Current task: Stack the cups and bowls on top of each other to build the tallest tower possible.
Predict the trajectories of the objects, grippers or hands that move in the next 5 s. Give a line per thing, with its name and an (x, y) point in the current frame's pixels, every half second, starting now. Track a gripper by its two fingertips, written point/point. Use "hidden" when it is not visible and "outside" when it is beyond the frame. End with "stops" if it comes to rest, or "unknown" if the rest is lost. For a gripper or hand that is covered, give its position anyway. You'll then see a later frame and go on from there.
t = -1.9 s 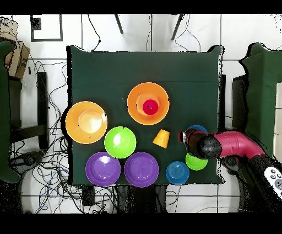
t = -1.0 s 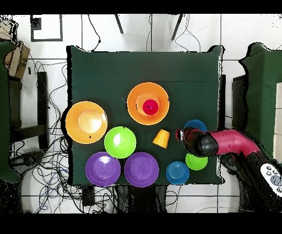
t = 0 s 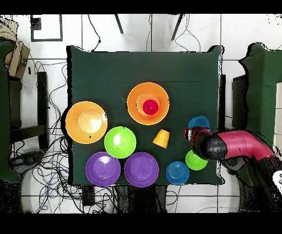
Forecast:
translucent blue bowl: (199, 127) (198, 128) (188, 125) (183, 122) (180, 120) (173, 120) (168, 122) (169, 123) (170, 122) (171, 121) (173, 120)
gripper: (193, 128)/(193, 128) (192, 130)/(192, 130) (183, 128)/(183, 128) (176, 124)/(176, 124) (174, 124)/(174, 124) (166, 124)/(166, 124) (160, 124)/(160, 124) (162, 127)/(162, 127) (161, 125)/(161, 125) (163, 122)/(163, 122) (165, 123)/(165, 123)

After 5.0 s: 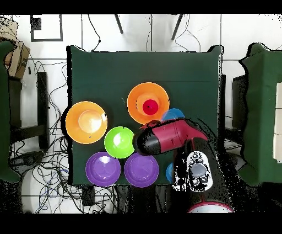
translucent blue bowl: (173, 120) (172, 121) (171, 121) (173, 119) (173, 117) (170, 114) (167, 113) (165, 113) (161, 113) (158, 113) (159, 113)
gripper: (165, 123)/(165, 123) (163, 124)/(163, 124) (162, 123)/(162, 123) (163, 121)/(163, 121) (163, 119)/(163, 119) (159, 116)/(159, 116) (157, 113)/(157, 113) (156, 114)/(156, 114) (152, 113)/(152, 113) (149, 112)/(149, 112) (149, 113)/(149, 113)

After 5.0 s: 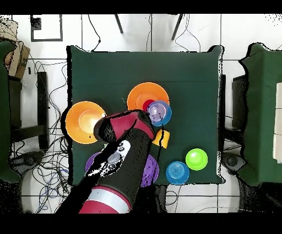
translucent blue bowl: (159, 113) (159, 114) (158, 115) (156, 116) (157, 117) (157, 117) (155, 118) (154, 118) (153, 117) (152, 114) (151, 112)
gripper: (149, 113)/(149, 113) (149, 114)/(149, 114) (148, 114)/(148, 114) (146, 114)/(146, 114) (147, 115)/(147, 115) (148, 114)/(148, 114) (145, 115)/(145, 115) (144, 115)/(144, 115) (144, 113)/(144, 113) (142, 109)/(142, 109) (143, 109)/(143, 109)

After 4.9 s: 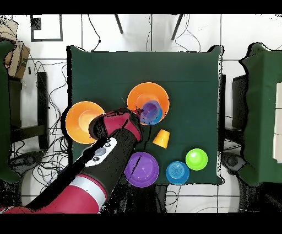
translucent blue bowl: (151, 113) (152, 111) (150, 107) (151, 106) (153, 106) (155, 107) (154, 108) (152, 110) (151, 111) (152, 112) (153, 112)
gripper: (143, 109)/(143, 109) (142, 106)/(142, 106) (140, 102)/(140, 102) (141, 101)/(141, 101) (145, 102)/(145, 102) (146, 103)/(146, 103) (145, 104)/(145, 104) (142, 105)/(142, 105) (141, 108)/(141, 108) (143, 109)/(143, 109) (144, 109)/(144, 109)

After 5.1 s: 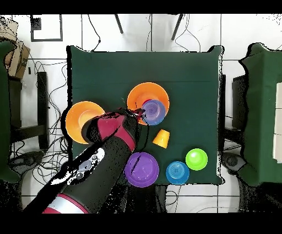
translucent blue bowl: (153, 112) (154, 115) (154, 115) (154, 115) (154, 115) (154, 115) (154, 115) (154, 115) (158, 117) stops
gripper: (143, 109)/(146, 109) (142, 107)/(149, 109) (144, 108)/(152, 110) (148, 108)/(156, 110) (147, 105)/(156, 108) (146, 105)/(154, 107) (145, 106)/(152, 109) (146, 109)/(151, 110) (149, 110)/(149, 110) stops

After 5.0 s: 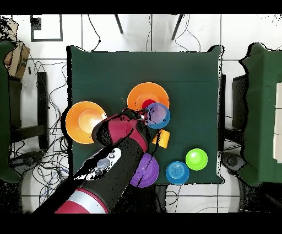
translucent blue bowl: (157, 116) (157, 113) (158, 112) (156, 113) (155, 113) (155, 113) (155, 113) (155, 113) stops
gripper: (148, 109)/(148, 109) (148, 107)/(148, 107) (149, 105)/(149, 105) (147, 106)/(147, 106) (146, 106)/(146, 106) (146, 106)/(146, 106) (146, 106)/(146, 106) (145, 106)/(145, 106) stops

